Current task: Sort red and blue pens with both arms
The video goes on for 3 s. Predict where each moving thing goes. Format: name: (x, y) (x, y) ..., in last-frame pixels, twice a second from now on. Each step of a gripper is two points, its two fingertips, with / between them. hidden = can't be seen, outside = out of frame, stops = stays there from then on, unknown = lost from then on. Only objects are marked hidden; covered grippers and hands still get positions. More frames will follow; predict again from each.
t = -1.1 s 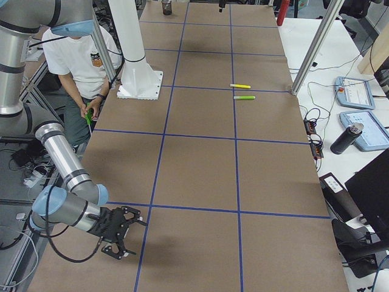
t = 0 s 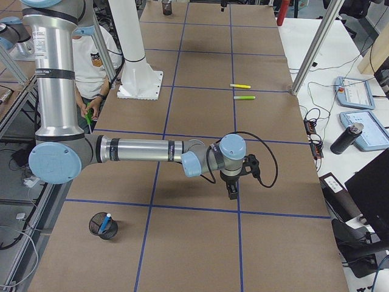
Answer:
robot's right gripper: (226, 177)/(231, 196) (228, 172)/(235, 191) (229, 173)/(236, 192) (226, 173)/(233, 192) (225, 173)/(232, 192) (226, 171)/(233, 190) (226, 168)/(233, 186)

